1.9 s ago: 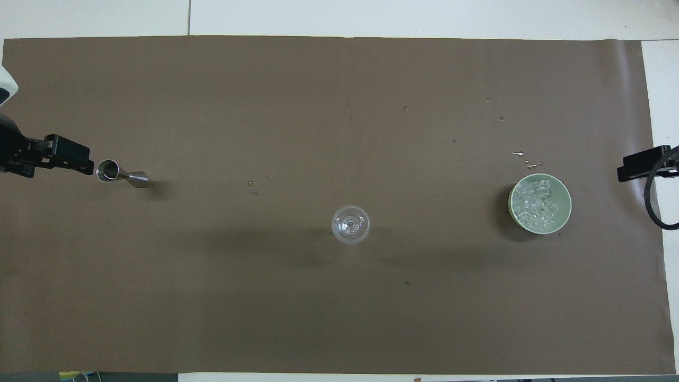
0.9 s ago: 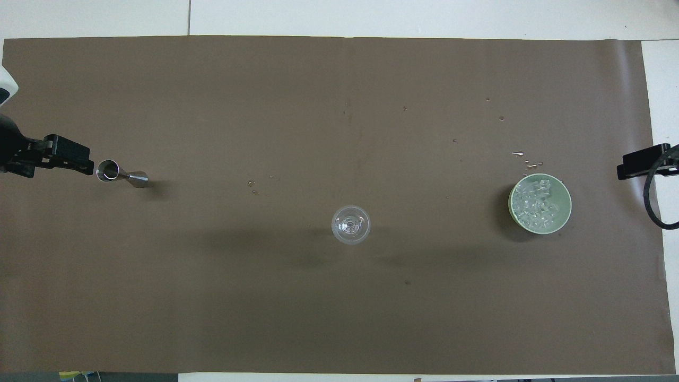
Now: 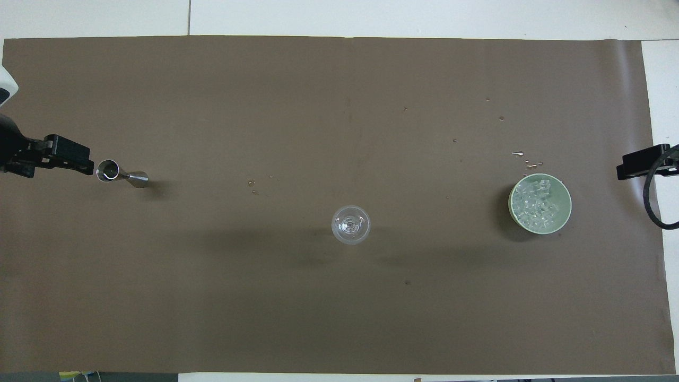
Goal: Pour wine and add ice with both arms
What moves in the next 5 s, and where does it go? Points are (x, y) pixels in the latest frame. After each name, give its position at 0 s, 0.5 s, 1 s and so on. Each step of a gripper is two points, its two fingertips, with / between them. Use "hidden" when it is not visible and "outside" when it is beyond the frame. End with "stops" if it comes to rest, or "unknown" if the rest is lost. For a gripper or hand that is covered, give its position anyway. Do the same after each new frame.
robot's left gripper: (88, 168)/(32, 171) (88, 168)/(32, 171) (88, 170)/(32, 173) (83, 176)/(29, 184) (73, 160)/(40, 195) (66, 126)/(61, 170) (77, 143)/(80, 182) (108, 158)/(114, 194) (117, 156)/(127, 189) (118, 156)/(129, 190) (125, 161)/(131, 183)

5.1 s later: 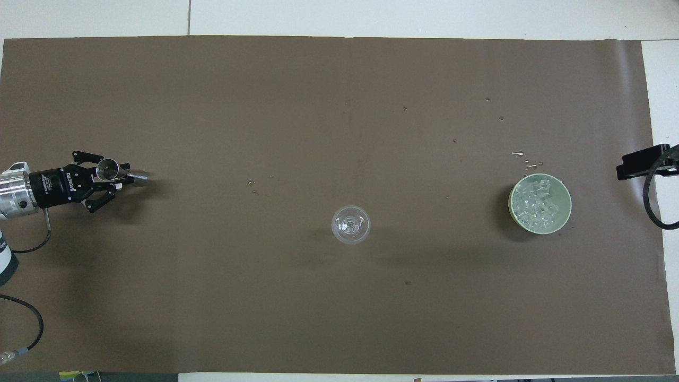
steel jigger: (121, 173) (125, 170) (155, 166) (233, 184) (295, 209) (325, 221) (331, 220) (333, 221) stops
robot's left gripper: (127, 165)/(132, 179) (131, 167)/(133, 175) (162, 159)/(163, 170) (239, 178)/(237, 190) (304, 205)/(303, 216) (312, 212)/(311, 223) (315, 208)/(313, 219) (315, 206)/(312, 216) (322, 210)/(317, 219) (323, 205)/(317, 215) (321, 203)/(315, 212)
robot's right gripper: outside/(623, 172) outside/(623, 172) outside/(623, 172) outside/(623, 172) outside/(620, 173) (632, 180)/(581, 181) (585, 190)/(542, 190) (563, 194)/(530, 196) (552, 202)/(525, 203) (548, 202)/(524, 204) (546, 202)/(525, 204)

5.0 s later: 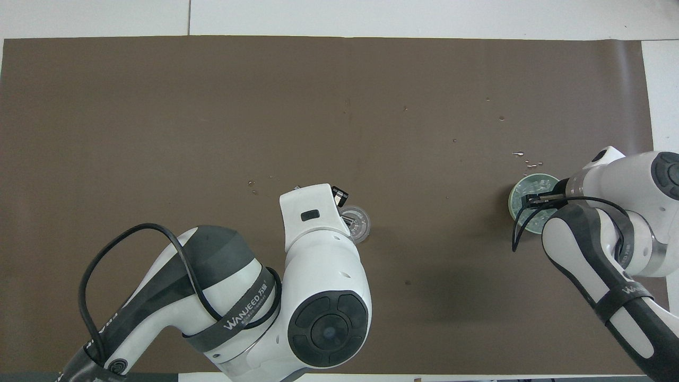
steel jigger: (337, 219) (333, 212) (284, 181) (197, 155) (144, 159) (136, 149) stops
robot's left gripper: (320, 203)/(315, 212) (314, 195)/(311, 205) (272, 168)/(270, 179) (187, 151)/(188, 161) (150, 153)/(152, 162) (143, 146)/(147, 154) (138, 141)/(146, 159) (121, 147)/(128, 184) (87, 146)/(78, 184) (82, 132)/(54, 165) (116, 141)/(71, 157)
robot's right gripper: (546, 202)/(525, 204) (543, 203)/(527, 204) (542, 203)/(528, 204) (540, 203)/(530, 203) (543, 200)/(533, 200) (532, 191)/(521, 192) (405, 203)/(392, 201) (350, 232)/(337, 230) (357, 229)/(345, 227) (366, 226)/(340, 222) (474, 194)/(422, 186)

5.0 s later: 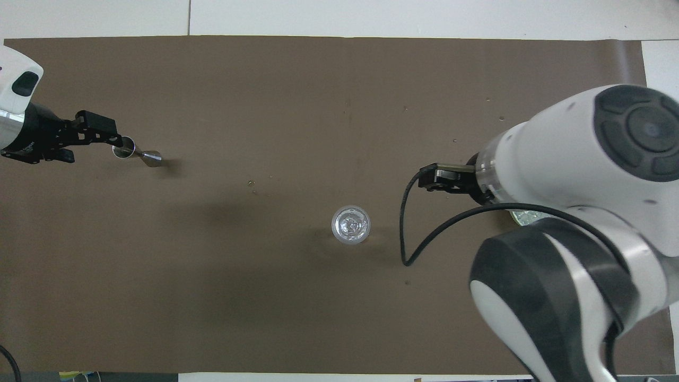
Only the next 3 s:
robot's left gripper: (118, 141)/(73, 156) (85, 155)/(30, 158) (81, 171)/(26, 170) stops
robot's right gripper: (486, 192)/(433, 185) (598, 182)/(540, 177) (656, 184)/(597, 180) outside/(630, 187) outside/(638, 180) stops

